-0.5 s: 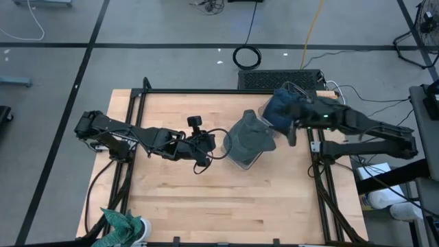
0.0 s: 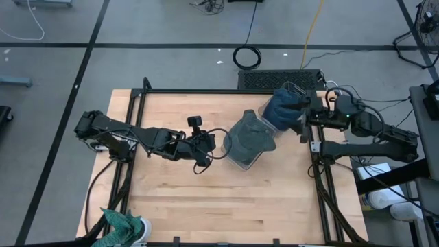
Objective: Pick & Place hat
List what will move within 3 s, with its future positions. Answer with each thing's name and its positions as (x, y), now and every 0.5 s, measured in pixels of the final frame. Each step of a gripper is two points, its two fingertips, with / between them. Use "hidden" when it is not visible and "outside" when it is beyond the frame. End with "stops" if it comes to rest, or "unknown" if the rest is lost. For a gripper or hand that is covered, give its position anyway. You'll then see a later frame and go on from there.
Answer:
robot's left gripper: (214, 134)/(214, 135) (215, 145)/(215, 146) (190, 139)/(190, 140) (174, 138)/(174, 138) (173, 141)/(173, 142) stops
robot's right gripper: (278, 119)/(280, 106) (279, 124)/(281, 110) (298, 126)/(299, 112) (283, 126)/(287, 115) (277, 127)/(282, 116) (274, 131)/(279, 121) (274, 132)/(279, 121)

